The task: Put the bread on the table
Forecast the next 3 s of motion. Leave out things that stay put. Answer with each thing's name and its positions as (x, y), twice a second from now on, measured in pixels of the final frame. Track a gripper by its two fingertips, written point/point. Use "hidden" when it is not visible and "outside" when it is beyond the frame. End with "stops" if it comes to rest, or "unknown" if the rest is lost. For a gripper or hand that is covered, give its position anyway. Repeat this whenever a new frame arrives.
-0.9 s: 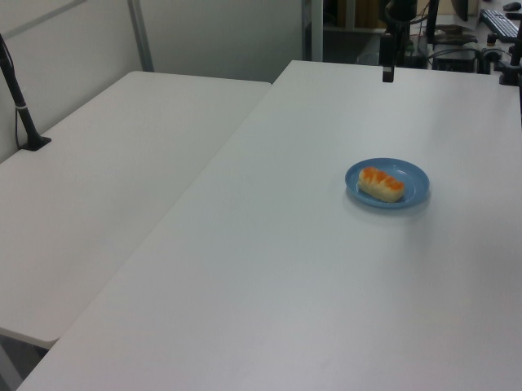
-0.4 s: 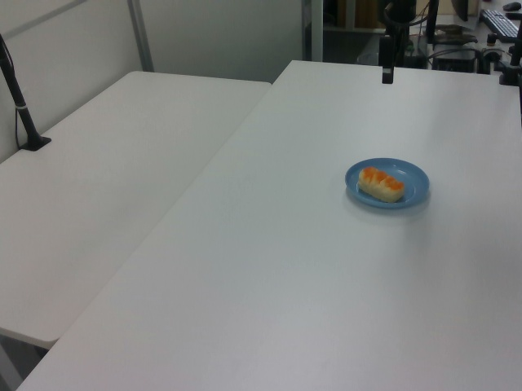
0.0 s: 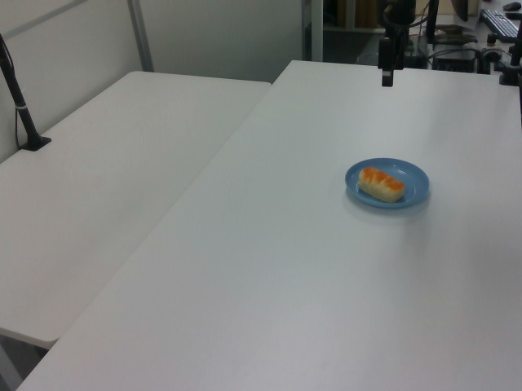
bread roll: (381, 185) (381, 185) (381, 185) (381, 183) (394, 140) (405, 129) (406, 132)
gripper: (398, 70)/(388, 86) (392, 116)/(381, 132) (390, 165)/(378, 184) (385, 183)/(378, 193) (395, 133)/(392, 142) (409, 124)/(407, 133) (407, 113)/(402, 132)

